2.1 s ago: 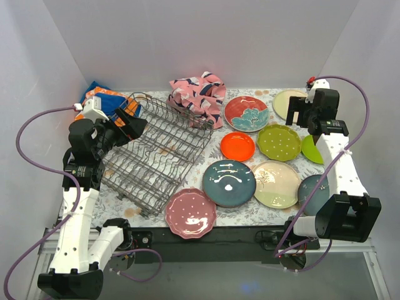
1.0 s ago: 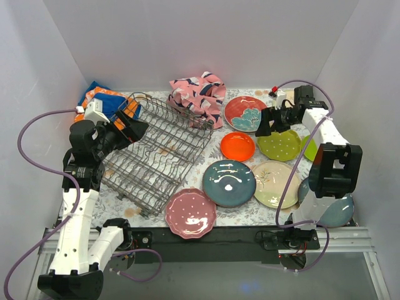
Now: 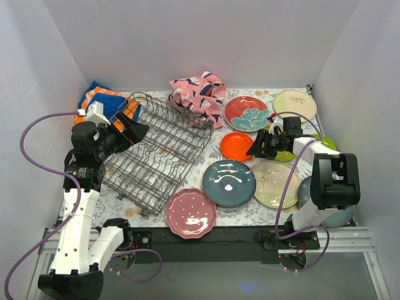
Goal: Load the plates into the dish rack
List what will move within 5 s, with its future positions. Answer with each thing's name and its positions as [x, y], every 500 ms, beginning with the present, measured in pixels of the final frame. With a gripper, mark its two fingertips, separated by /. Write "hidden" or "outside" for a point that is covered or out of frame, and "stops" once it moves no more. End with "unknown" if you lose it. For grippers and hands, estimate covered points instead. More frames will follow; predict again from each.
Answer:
small orange plate: [238, 146] [238, 146] [238, 146] [236, 146] [234, 144] [232, 141] [240, 132] [239, 135] [236, 143] [228, 142] [209, 131]
robot's left gripper: [131, 135]/[148, 126] [132, 136]/[148, 125] [132, 136]/[149, 125] [133, 136]/[149, 125] [134, 136]/[149, 125] [135, 137]/[150, 125] [150, 137]/[160, 125] [193, 148]/[207, 138] [212, 149]/[224, 143] [221, 148]/[223, 147] [200, 136]/[202, 136]
robot's right gripper: [247, 153]/[255, 155] [249, 150]/[255, 152] [249, 153]/[254, 156] [249, 150]/[251, 152] [248, 147]/[248, 147] [246, 144]/[246, 144] [255, 134]/[255, 134] [256, 135]/[256, 135] [249, 142]/[249, 142] [247, 144]/[247, 144] [242, 142]/[247, 142]

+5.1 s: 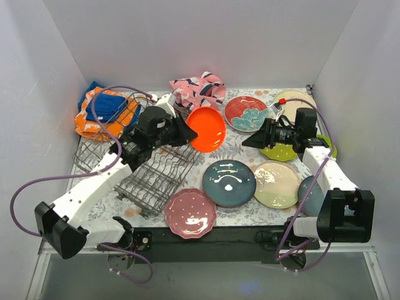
small orange plate: [206, 129] [152, 119] [126, 122] [121, 124] [123, 126] [122, 128] [121, 131] [121, 131] stops
robot's left gripper: [194, 134]/[196, 133] [142, 125]/[144, 125] [110, 128]/[113, 128] [108, 124]/[111, 125] [111, 127]/[113, 128] [113, 131]/[115, 132] [112, 132]/[118, 133] [106, 128]/[115, 129] [97, 119]/[117, 118] [107, 131]/[126, 124] [124, 150]/[139, 140]
robot's right gripper: [242, 142]/[247, 141] [243, 146]/[249, 141] [244, 148]/[251, 143] [244, 149]/[251, 144] [244, 150]/[252, 144] [244, 151]/[252, 145] [244, 151]/[252, 145] [244, 151]/[252, 145] [244, 154]/[252, 146] [243, 162]/[251, 152] [244, 167]/[252, 158]

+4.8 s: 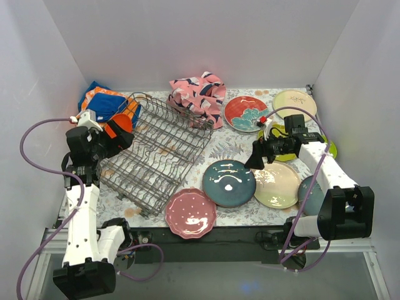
dark teal plate with white blossoms: [229, 183] [229, 183] [229, 183] [229, 183] [229, 183] [226, 185] [227, 183] [229, 179] [231, 175] [231, 173] [232, 170]
pink polka-dot plate: [191, 213] [191, 213] [191, 213] [191, 213] [191, 213] [186, 219] stops
robot's left gripper: [116, 143]/[133, 135] [133, 153]/[145, 143] [148, 162]/[156, 151] [164, 165]/[173, 155] [168, 165]/[177, 155] [171, 166]/[181, 156] [175, 167]/[185, 157] [180, 169]/[191, 159] [185, 169]/[196, 161] [191, 171]/[203, 163] [200, 172]/[213, 165]
robot's right gripper: [244, 165]/[252, 156] [243, 170]/[251, 162] [242, 171]/[250, 165] [242, 170]/[250, 165] [240, 173]/[244, 171] [240, 172]/[240, 172] [241, 169]/[241, 169] [245, 163]/[245, 163] [246, 160]/[246, 160] [248, 157]/[248, 157] [248, 154]/[248, 154]

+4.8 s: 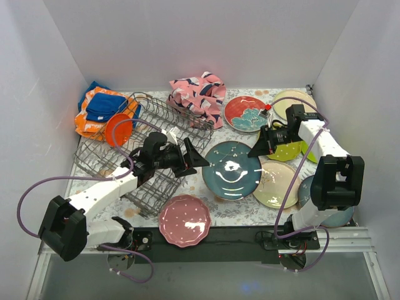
dark teal plate with white blossoms: [232, 171] [231, 170] [232, 170] [231, 170] [224, 168] [212, 164] [194, 147] [166, 131] [139, 123] [125, 120] [123, 120]
robot's left gripper: [197, 171]/[209, 164] [206, 176]/[217, 171] [213, 173]/[214, 173] [211, 172]/[212, 172] [205, 172]/[206, 171] [192, 170]/[194, 170] [179, 155]/[181, 154] [148, 133]/[150, 133] [117, 123]/[119, 123] [108, 117]/[111, 118] [109, 118]/[111, 119]

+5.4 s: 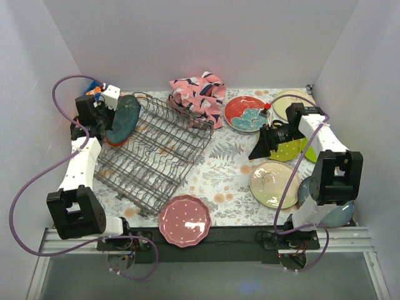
dark teal plate with white blossoms: [123, 120] [124, 128] stops
pink polka-dot plate: [185, 221] [185, 221] [185, 221] [185, 221] [185, 221] [185, 221] [185, 221] [185, 221] [185, 221] [192, 222] [206, 212]
robot's left gripper: [108, 116]/[110, 117] [109, 124]/[112, 125] [108, 121]/[114, 123] [105, 118]/[113, 120] [100, 111]/[112, 113] [105, 114]/[125, 109] [119, 139]/[134, 130] [121, 150]/[135, 139] [123, 153]/[136, 142] [124, 155]/[137, 144] [132, 155]/[144, 146]
robot's right gripper: [248, 157]/[251, 153] [248, 158]/[251, 154] [248, 159]/[251, 154] [248, 159]/[251, 155] [247, 162]/[249, 157] [231, 185]/[232, 174] [213, 205]/[217, 191] [202, 207]/[208, 196] [200, 208]/[205, 201] [204, 203]/[204, 203] [223, 187]/[223, 187]

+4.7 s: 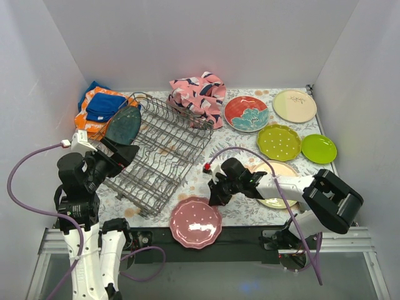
pink polka-dot plate: [196, 223] [211, 206] [214, 202] [214, 203] [214, 203] [223, 205] [227, 195] [230, 189] [232, 186] [233, 183] [233, 181]
robot's left gripper: [125, 156]/[138, 145] [138, 154]/[148, 145] [149, 155]/[156, 147] [179, 168]/[190, 160] [184, 168]/[195, 160] [185, 173]/[196, 166] [198, 181]/[212, 175] [202, 183]/[216, 176] [210, 183]/[223, 177] [212, 185]/[226, 179] [213, 185]/[226, 180]
robot's right gripper: [209, 202]/[209, 202] [228, 184]/[228, 184] [233, 173]/[233, 173] [228, 179]/[233, 175] [223, 187]/[226, 184] [225, 185]/[225, 185] [234, 175]/[234, 175] [238, 170]/[238, 170] [241, 166]/[241, 166] [241, 164]/[241, 164] [242, 163]/[242, 163]

